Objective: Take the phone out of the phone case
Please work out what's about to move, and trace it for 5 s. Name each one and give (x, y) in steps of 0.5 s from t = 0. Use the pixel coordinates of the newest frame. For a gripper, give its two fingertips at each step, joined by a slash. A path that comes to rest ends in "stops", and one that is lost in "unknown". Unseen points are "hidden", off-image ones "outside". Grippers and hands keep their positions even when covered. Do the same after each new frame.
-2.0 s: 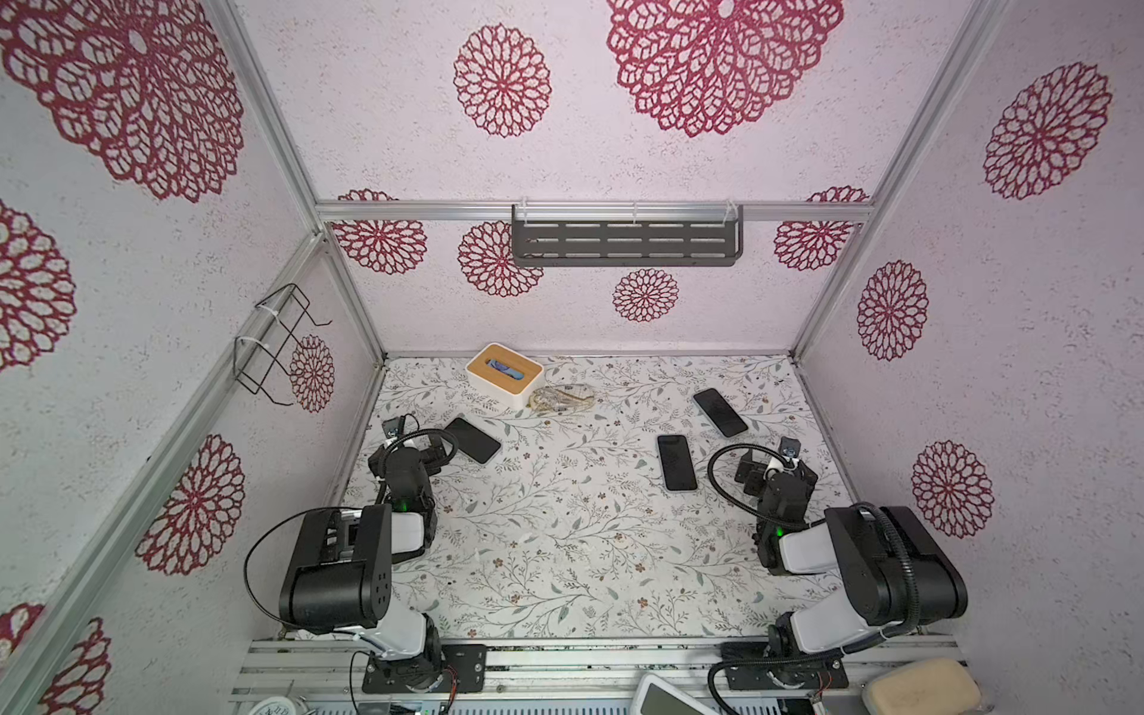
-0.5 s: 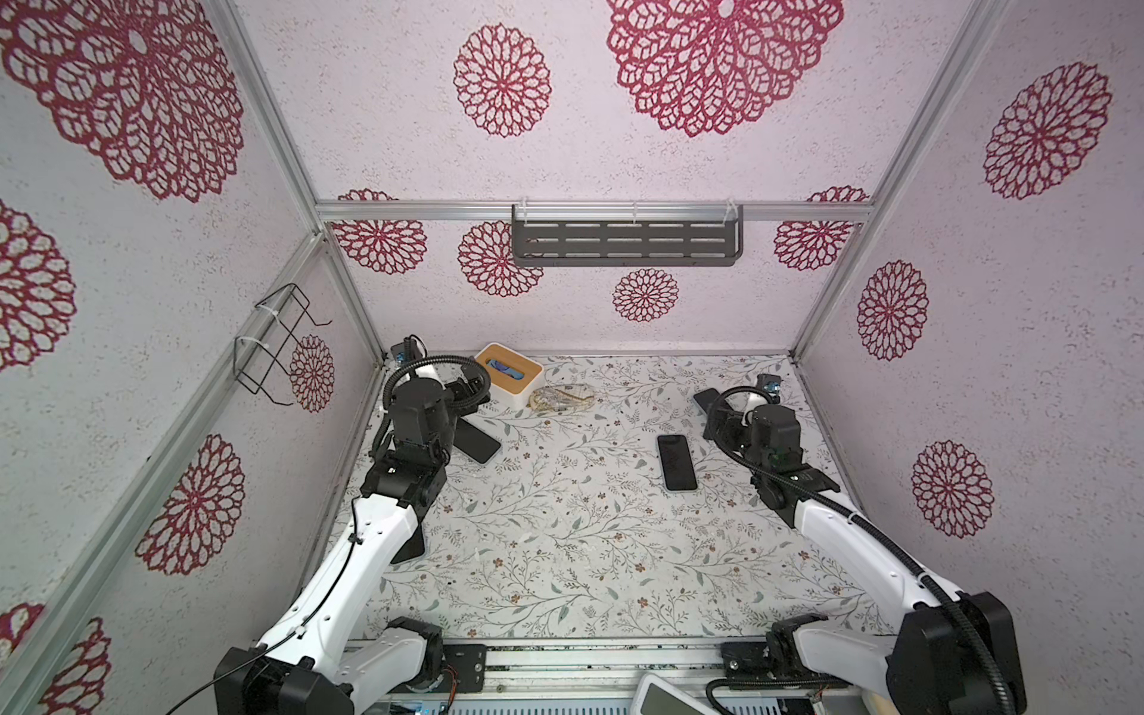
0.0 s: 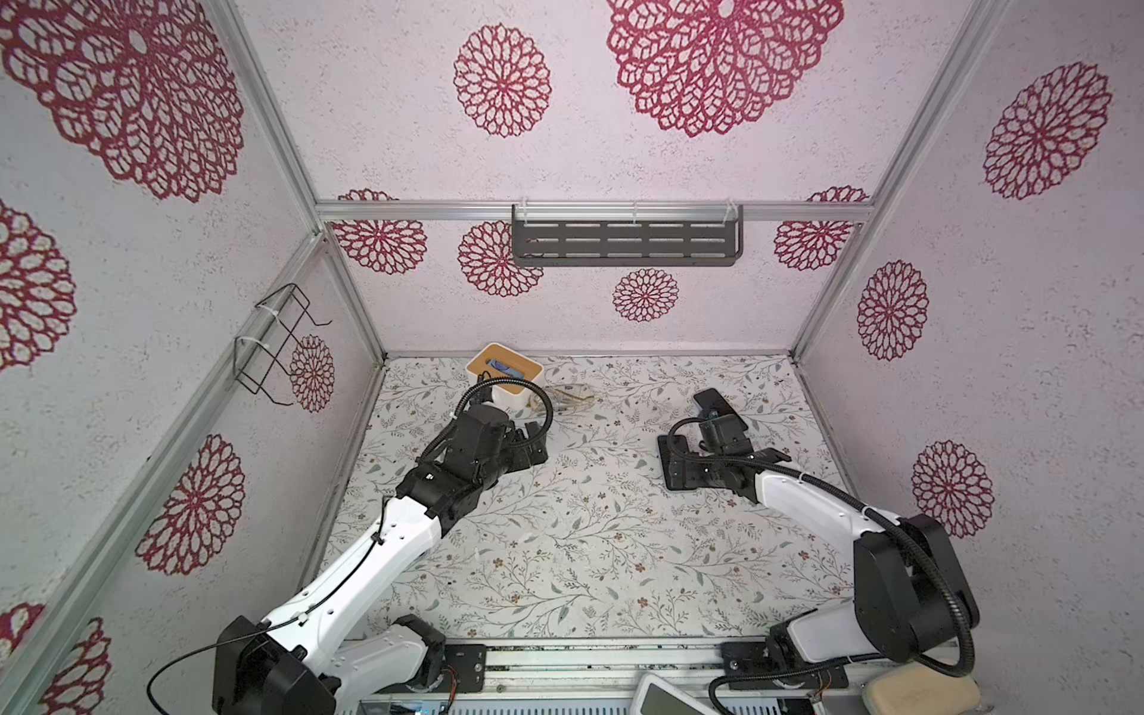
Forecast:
black smartphone: (676, 461) (676, 461) (676, 461) (676, 461) (671, 463) (660, 467) (629, 467) (608, 454) (587, 442) (567, 429) (570, 404)
light blue phone case: (676, 461) (676, 461) (676, 461) (676, 461) (671, 463) (660, 467) (629, 467) (608, 454) (587, 442) (567, 429) (570, 404)
robot's left gripper: (499, 443)/(543, 431) (496, 463)/(540, 450) (491, 465)/(535, 451) (496, 466)/(538, 451) (523, 460)/(561, 444) (551, 463)/(584, 445) (575, 468)/(602, 447) (591, 463)/(608, 448) (603, 459)/(606, 456) (553, 420)/(555, 417) (552, 398)/(552, 396)
robot's right gripper: (671, 470)/(713, 471) (661, 477)/(702, 477) (660, 476)/(698, 474) (661, 474)/(693, 472) (661, 474)/(691, 472) (648, 480)/(676, 477) (620, 481)/(644, 475) (610, 489)/(632, 482) (606, 486)/(629, 479) (626, 470)/(651, 466) (603, 452)/(611, 448)

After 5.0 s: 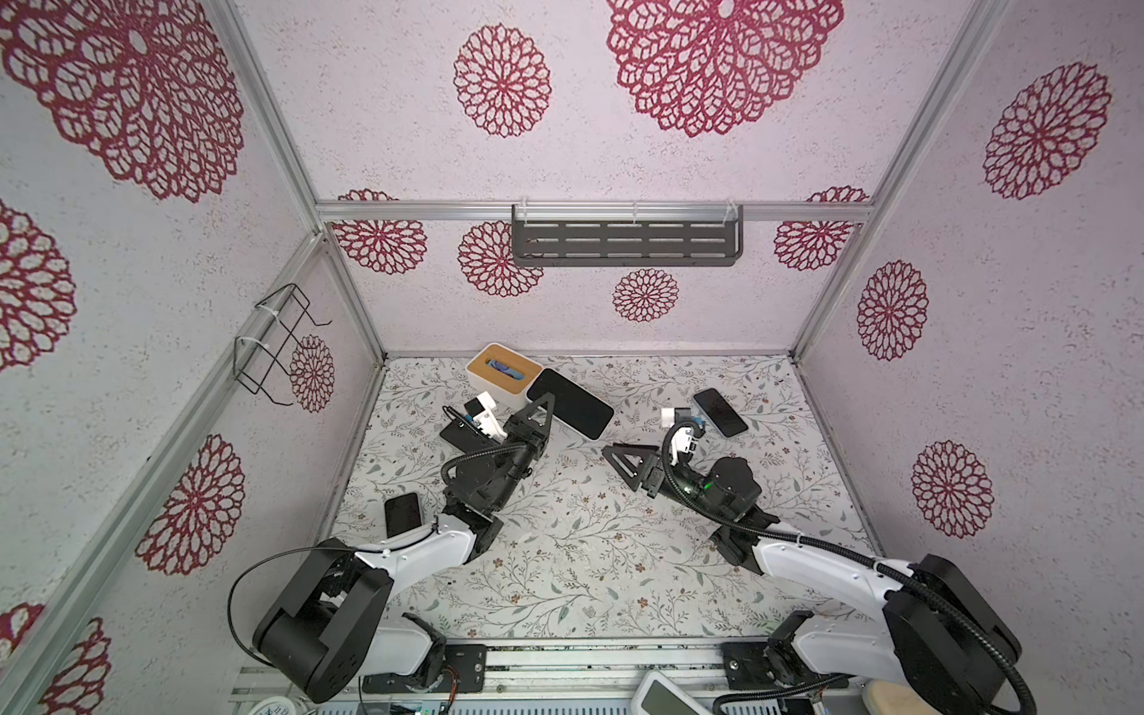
robot's left gripper: (552, 398)/(552, 396) (556, 399)/(556, 397) (559, 400)/(559, 398) (560, 403)/(561, 400) (544, 403)/(544, 401) (548, 400)/(548, 398) (549, 401)/(549, 399) (555, 401)/(555, 398) (567, 400)/(569, 396) (530, 383)/(532, 382) (545, 403)/(547, 404)
robot's right gripper: (603, 452)/(611, 448) (597, 445)/(599, 443) (597, 448)/(597, 447) (596, 449)/(598, 447) (595, 471)/(598, 458) (591, 457)/(590, 448) (590, 449)/(590, 447) (592, 451)/(593, 449) (602, 439)/(603, 438) (611, 475)/(627, 447) (588, 486)/(593, 460)

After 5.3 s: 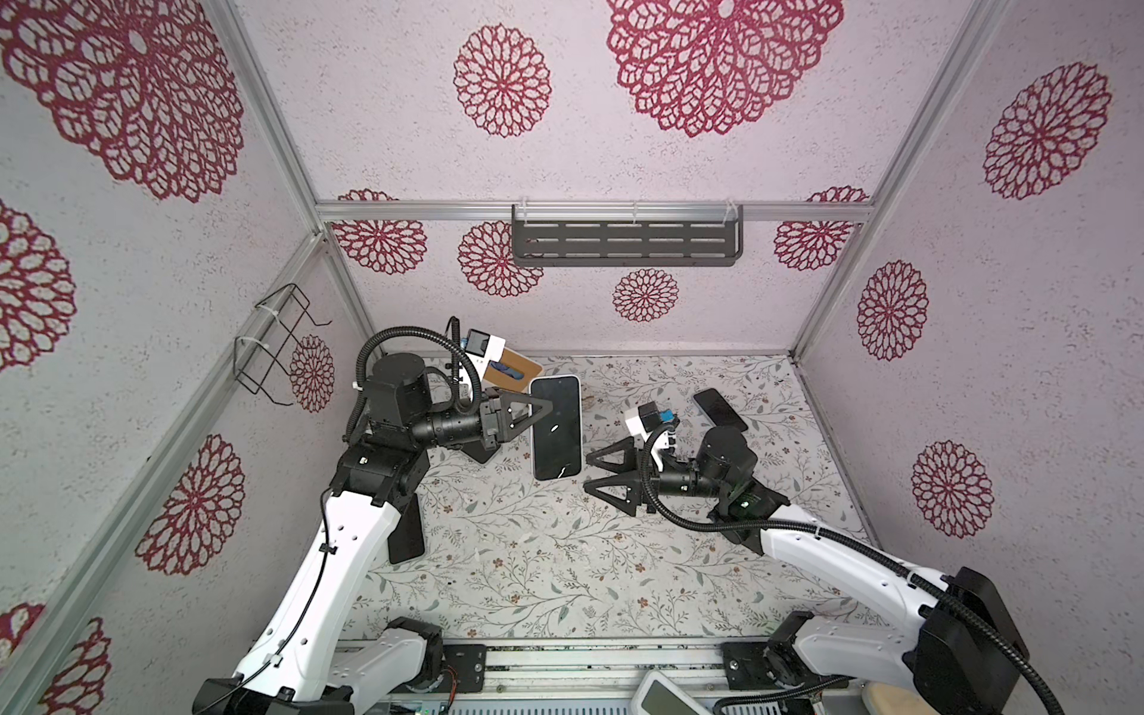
black smartphone: (556, 427) (557, 426) (559, 425) (561, 425) (568, 420) (580, 415) (580, 412) stops
light blue phone case: (556, 427) (557, 426) (559, 425) (561, 425) (568, 420) (580, 415) (580, 412) stops
robot's left gripper: (549, 404)/(551, 405) (550, 403)/(552, 405) (551, 402)/(553, 403) (553, 401)/(555, 403) (560, 395)/(562, 395) (577, 388)/(579, 385) (566, 376)/(568, 374) (577, 380)/(578, 378) (578, 381)/(579, 380) (579, 379)/(580, 378) (588, 379)/(590, 378)
robot's right gripper: (585, 488)/(586, 461) (581, 481)/(580, 464) (580, 478)/(578, 464) (579, 473)/(578, 466) (581, 473)/(581, 469) (578, 468)/(578, 466) (600, 488)/(603, 460) (589, 475)/(588, 451) (588, 464)/(586, 449) stops

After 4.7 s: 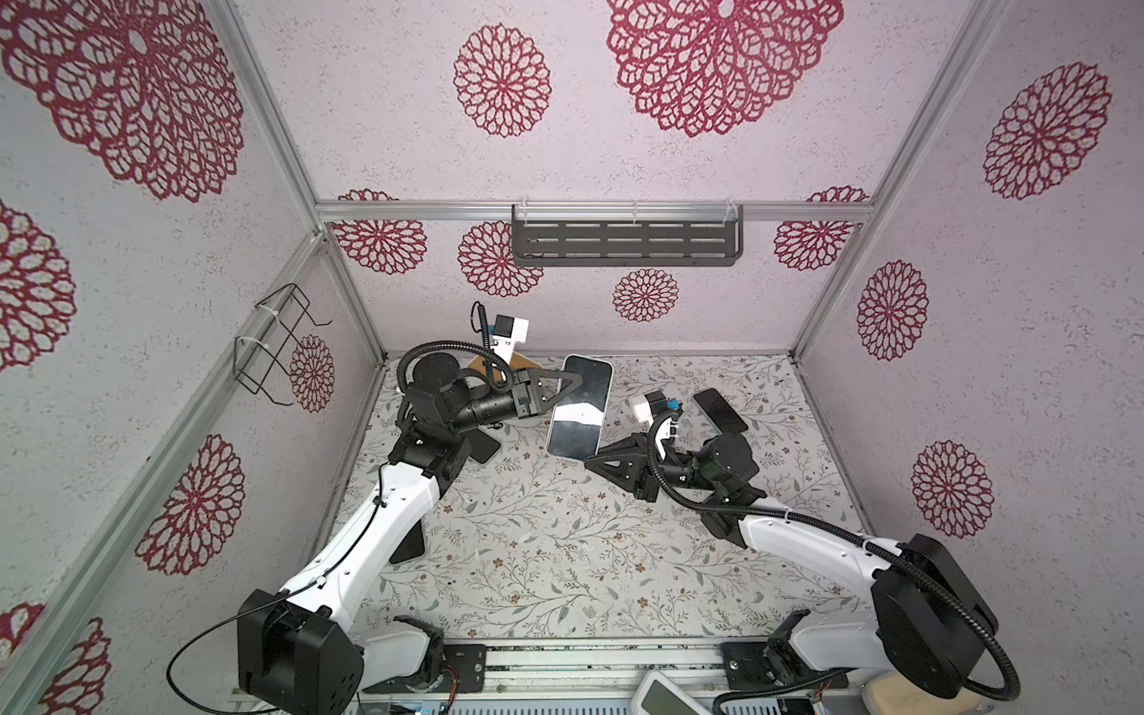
black smartphone: (581, 408) (588, 406) (597, 408) (587, 405) (586, 400) (589, 399) (590, 399) (592, 399) (598, 402) (602, 420) (607, 445)
light blue phone case: (581, 408) (588, 406) (597, 408) (587, 405) (586, 400) (589, 399) (590, 399) (592, 399) (598, 402) (602, 420) (607, 445)
robot's left gripper: (580, 379)/(581, 378) (594, 379)/(595, 377) (605, 382)/(606, 379) (593, 382)/(594, 379) (580, 372)/(580, 370) (583, 369)/(583, 367) (584, 368)/(584, 366) (586, 369)/(586, 367) (593, 372)/(593, 371) (595, 387)/(595, 385) (582, 416)/(595, 400)
robot's right gripper: (585, 462)/(585, 459) (587, 462)/(586, 458) (595, 460)/(595, 456) (624, 458)/(630, 438) (613, 461)/(616, 451) (607, 457)/(608, 450) (606, 454)/(606, 448) (605, 452)/(605, 447) (606, 448)/(605, 444) (608, 442)/(608, 442) (617, 467)/(617, 468)

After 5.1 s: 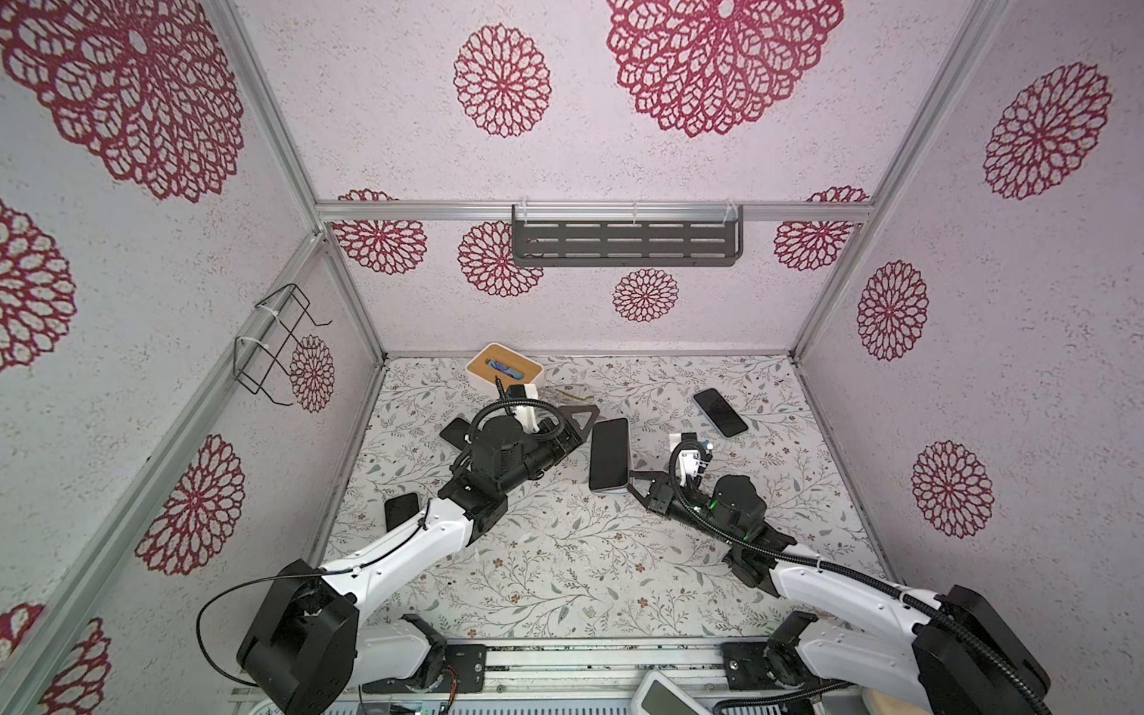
black smartphone: (610, 454) (616, 470) (618, 480) (618, 485) (616, 487) (613, 489) (607, 499) (596, 523) (596, 549) (600, 562) (610, 565)
light blue phone case: (610, 454) (615, 468) hidden hidden hidden hidden hidden (635, 511) (636, 528) (639, 544) (642, 548)
robot's left gripper: (578, 428)/(597, 409) (596, 453)/(637, 453) (605, 485)/(647, 502) (596, 484)/(630, 501) (610, 489)/(629, 500) (613, 494)/(618, 497) (593, 486)/(598, 488) (576, 521)/(581, 525) (596, 566)/(600, 571) (599, 587)/(602, 592) (608, 597)/(612, 602)
robot's right gripper: (619, 475)/(620, 476) (625, 488)/(626, 489) (625, 491)/(627, 493) (626, 491)/(628, 492) (626, 493)/(628, 494) (626, 494)/(627, 496) (636, 506)/(638, 507) (647, 528)/(648, 529) (645, 560)/(647, 562) (650, 570)/(653, 572) (651, 574)/(654, 576)

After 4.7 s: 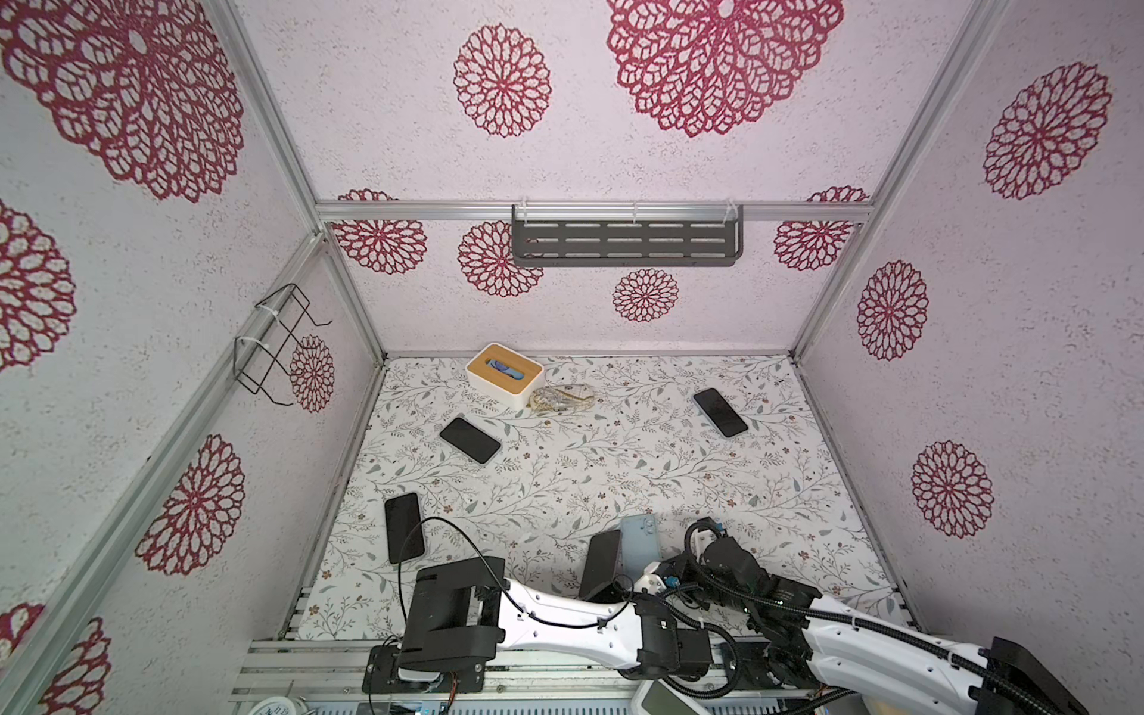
black smartphone: (601, 563) (617, 567) (619, 566) (622, 565) (629, 564) (605, 558) (584, 552) stops
light blue phone case: (640, 547) (643, 549) (650, 550) (656, 551) (660, 548) (636, 533) (613, 521) (631, 510) (628, 533) (618, 544) (620, 551)
robot's left gripper: (601, 591)/(605, 596) (610, 600)/(613, 605) (610, 602)/(618, 613) (600, 586)/(630, 619) (553, 542)/(602, 563) (496, 533)/(548, 536) stops
robot's right gripper: (651, 572)/(653, 574) (652, 574)/(655, 576) (663, 576)/(666, 578) (666, 578)/(668, 580) (669, 572)/(672, 574) (628, 550)/(632, 552) (619, 542)/(623, 542) (637, 535)/(642, 534) (636, 554)/(640, 554) (626, 564)/(630, 565) (620, 568)/(641, 571)

